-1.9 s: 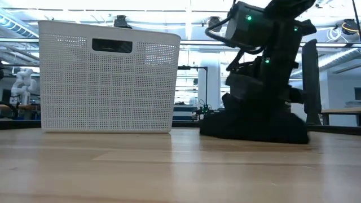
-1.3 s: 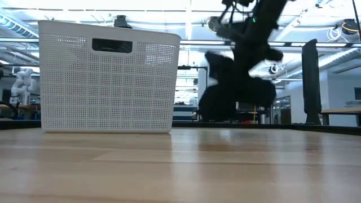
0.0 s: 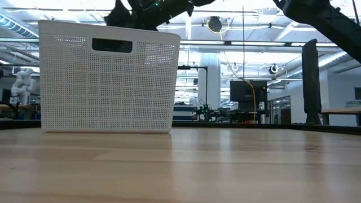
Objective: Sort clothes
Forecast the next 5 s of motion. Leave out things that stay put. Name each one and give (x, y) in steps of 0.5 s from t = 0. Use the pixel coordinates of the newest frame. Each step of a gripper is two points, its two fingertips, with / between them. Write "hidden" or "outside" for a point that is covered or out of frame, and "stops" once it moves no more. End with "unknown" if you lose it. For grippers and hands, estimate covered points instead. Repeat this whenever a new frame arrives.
black cloth: (127, 41) (121, 59) hidden hidden hidden hidden hidden hidden hidden hidden hidden
white mesh basket: (108, 78) (109, 78) (109, 78) (109, 78) (109, 78) (109, 78) (109, 78) (115, 74) (147, 67) (175, 63) (176, 63)
robot's left gripper: outside outside outside outside (121, 7)/(124, 5) (126, 52)/(128, 51) (124, 67)/(125, 67) (112, 78)/(113, 78) (114, 60)/(116, 56) (129, 51)/(131, 48) (129, 54)/(131, 52)
robot's right gripper: (123, 35)/(123, 35) (130, 78)/(131, 78) (125, 56)/(129, 60) (132, 21)/(141, 32) outside/(161, 1) outside outside outside/(186, 3) outside/(199, 5) outside/(243, 4) outside

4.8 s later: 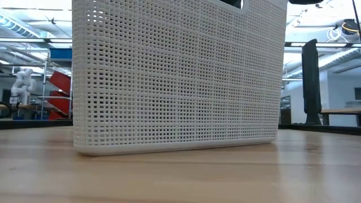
white mesh basket: (176, 63) (176, 63) (179, 64) (185, 67) (191, 70) (195, 72) stops
robot's left gripper: (133, 52)/(135, 50) (128, 56)/(129, 55) (119, 57)/(119, 57) (113, 70)/(113, 70) (121, 62)/(121, 62) (118, 57)/(118, 57) (122, 56)/(122, 56) (126, 60)/(126, 60) (123, 58)/(123, 58) (129, 11)/(129, 11) outside
robot's right gripper: outside/(289, 6) outside (275, 16)/(275, 16) (248, 51)/(248, 51) (247, 68)/(247, 68) (251, 64)/(251, 64) (273, 55)/(273, 55) (268, 54)/(268, 54) (274, 54)/(274, 54) (277, 10)/(277, 10) outside

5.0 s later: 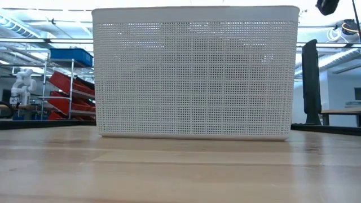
robot's left gripper: outside (96, 13)/(96, 12) (95, 27)/(95, 26) (94, 41)/(94, 39) (101, 56)/(101, 55) (101, 58)/(101, 57) (101, 61)/(101, 61) stops
robot's right gripper: outside (292, 15)/(292, 15) (284, 36)/(284, 36) (285, 55)/(285, 55) (286, 62)/(286, 62) (281, 56)/(281, 56) (279, 59)/(279, 59) stops

